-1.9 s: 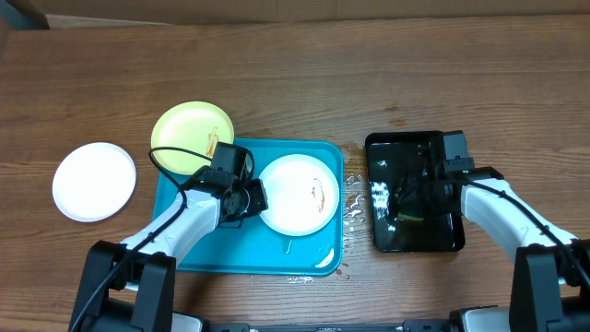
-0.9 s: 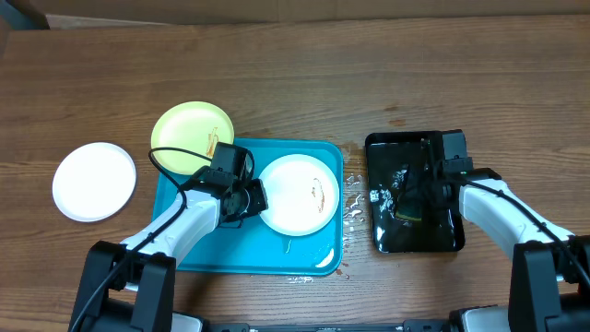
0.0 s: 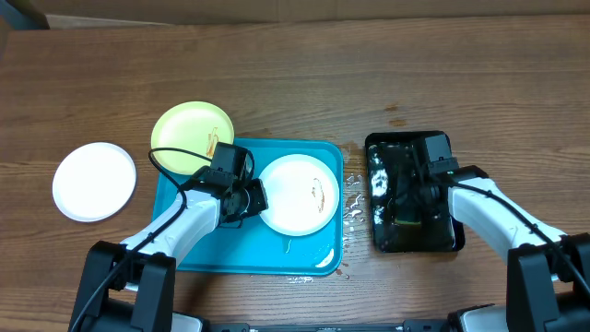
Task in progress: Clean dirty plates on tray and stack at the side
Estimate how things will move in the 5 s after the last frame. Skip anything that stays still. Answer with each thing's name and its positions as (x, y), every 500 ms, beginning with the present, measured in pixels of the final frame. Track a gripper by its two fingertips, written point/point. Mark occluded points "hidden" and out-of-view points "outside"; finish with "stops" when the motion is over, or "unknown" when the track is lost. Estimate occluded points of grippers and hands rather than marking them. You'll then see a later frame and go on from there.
green and yellow sponge: (407, 210) (407, 212) (403, 208) (402, 208) (404, 197) (405, 197) (404, 199) (403, 201) (407, 201) (411, 200) (390, 186)
robot's left gripper: (259, 205)/(259, 205) (259, 205)/(259, 205) (258, 205)/(260, 205) (258, 206)/(260, 205) (254, 207)/(265, 204) (234, 204)/(252, 200) (248, 201)/(249, 201) (254, 201)/(268, 197) (253, 200)/(254, 200) (252, 205)/(252, 205) (252, 205)/(252, 205)
robot's right gripper: (395, 195)/(418, 197) (397, 213)/(421, 215) (388, 205)/(420, 207) (398, 200)/(413, 200) (408, 187)/(409, 187) (409, 190)/(409, 190) (406, 191)/(406, 191) (405, 192)/(405, 192) (406, 196)/(407, 196) (412, 198)/(413, 198) (406, 185)/(406, 185)

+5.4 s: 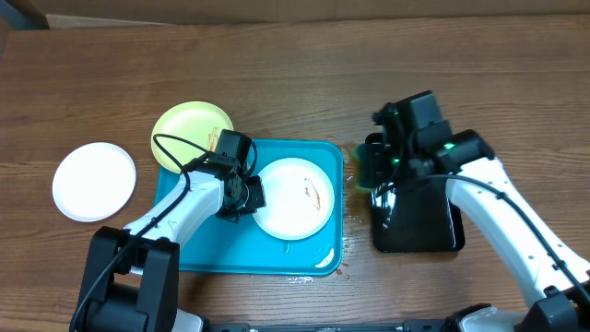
green and yellow sponge: (362, 170) (322, 177) (315, 185) (310, 192) (310, 193) (313, 198) (307, 199) (304, 195) (311, 179) (309, 175) (298, 195)
robot's right gripper: (360, 169)/(360, 169) (318, 183)/(318, 183) (320, 187)/(320, 187) (315, 191)/(327, 183) (318, 191)/(323, 188) (323, 197)/(326, 196) (316, 203)/(318, 202) (307, 191)/(307, 191) (313, 182)/(314, 182) (318, 188)/(318, 188) (300, 211)/(300, 211)

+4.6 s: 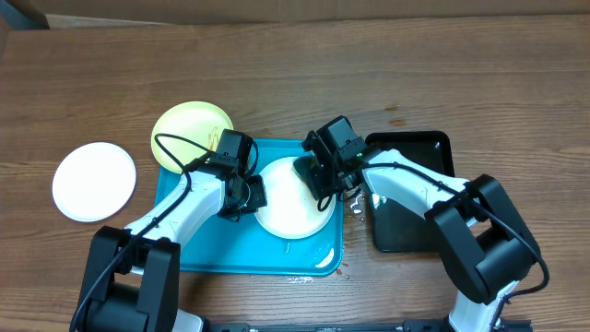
green and yellow sponge: (308, 174) (295, 202) (315, 183) (316, 183) (317, 183) (309, 188) (300, 194) (307, 181) (304, 198) (306, 184) (339, 183)
robot's right gripper: (313, 189)/(313, 189) (299, 213)/(300, 213) (322, 197)/(325, 196) (316, 193)/(330, 185) (323, 186)/(327, 184) (323, 187)/(323, 187) (302, 191)/(302, 191) (311, 183)/(311, 183) (311, 201)/(311, 201) (300, 190)/(300, 190) (394, 168)/(395, 168)

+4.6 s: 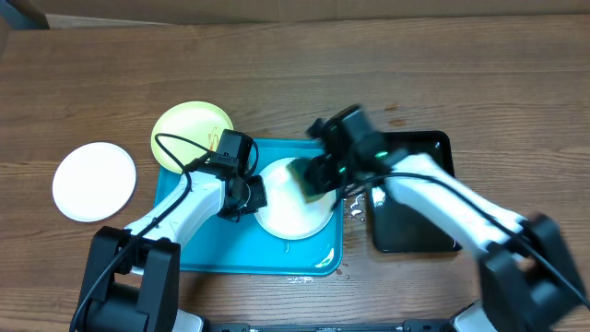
white plate: (295, 197) (285, 187) (275, 177) (271, 169) (291, 176) (301, 178) (257, 151) (180, 109) (77, 161) (88, 177) (94, 180)
green and yellow sponge: (307, 179) (347, 184) (388, 188) (420, 192) stops
robot's left gripper: (254, 204)/(254, 204) (240, 209)/(240, 209) (224, 182)/(224, 182) (239, 167)/(240, 167) (276, 175)/(276, 175) (277, 174)/(277, 174) (271, 158)/(271, 158) (127, 134)/(127, 134) (53, 199)/(53, 199) (59, 217)/(63, 205) (103, 184)/(119, 146)
robot's right gripper: (309, 177)/(309, 177) (409, 169)/(409, 169) (412, 179)/(439, 183) (405, 178)/(447, 184) stops

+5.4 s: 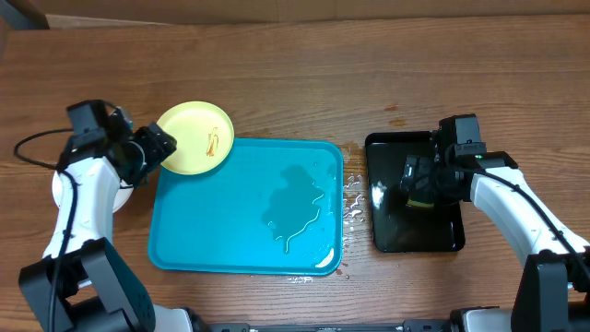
yellow plate: (193, 137) (193, 137) (200, 142) (224, 159) (259, 185) (261, 185) (261, 186) (265, 189) (267, 196) (272, 194) (267, 192)
robot's left gripper: (151, 161)/(173, 141) (144, 152)/(163, 138) (164, 155)/(170, 151) (185, 180)/(185, 180) (224, 202)/(227, 201) (204, 158)/(222, 156) (213, 162)/(231, 163) (228, 185)/(231, 185) (224, 205)/(231, 203) (231, 195)/(241, 193) (229, 194)/(229, 194)

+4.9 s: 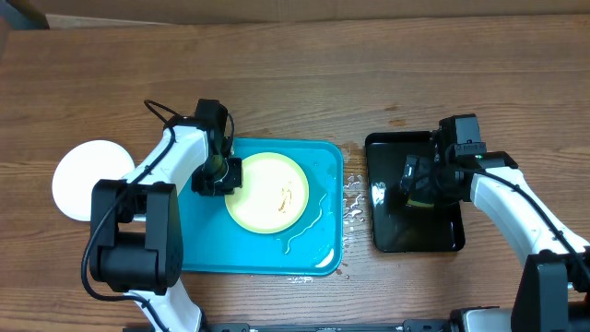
yellow plate: (266, 193) (268, 190) (279, 188) (282, 185) (282, 185) (282, 185) (282, 185) (282, 185) (282, 185) (279, 184) (276, 182)
robot's left gripper: (227, 193)/(230, 193) (233, 203)/(233, 203) (241, 198)/(246, 196) (242, 196)/(251, 193) (243, 195)/(248, 193) (243, 194)/(248, 193) (243, 195)/(249, 192) (241, 194)/(253, 190) (237, 194)/(257, 187) (236, 192)/(258, 185) (230, 187)/(248, 183)
robot's right gripper: (405, 178)/(447, 184) (405, 178)/(447, 184) (405, 177)/(447, 183) (391, 187)/(429, 193) (408, 196)/(438, 200) (415, 209)/(423, 210) (403, 187)/(436, 191) (407, 192)/(426, 194) (403, 184)/(431, 187) (402, 182)/(435, 185) (389, 178)/(423, 181)

